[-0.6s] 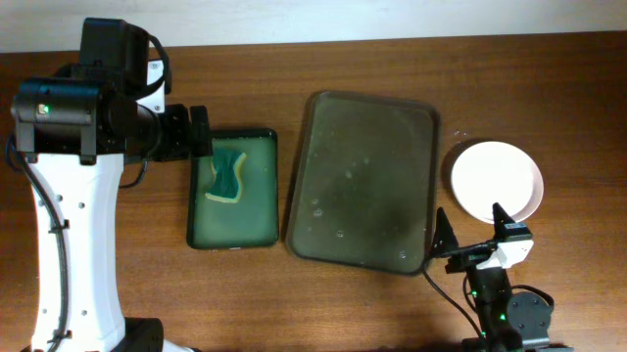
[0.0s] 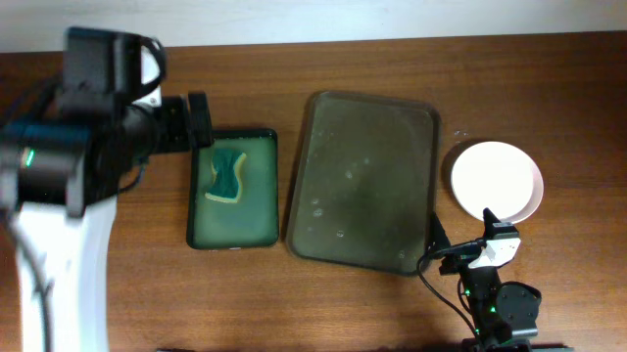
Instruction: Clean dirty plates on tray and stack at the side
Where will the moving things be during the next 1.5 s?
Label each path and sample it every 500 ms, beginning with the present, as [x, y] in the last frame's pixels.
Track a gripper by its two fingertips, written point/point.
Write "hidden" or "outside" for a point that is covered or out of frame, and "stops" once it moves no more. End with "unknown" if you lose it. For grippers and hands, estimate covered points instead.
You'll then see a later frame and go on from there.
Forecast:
robot's left gripper: [139, 128]/[205, 121] [130, 201]/[187, 189] [144, 231]/[194, 218] [144, 231]/[194, 218]

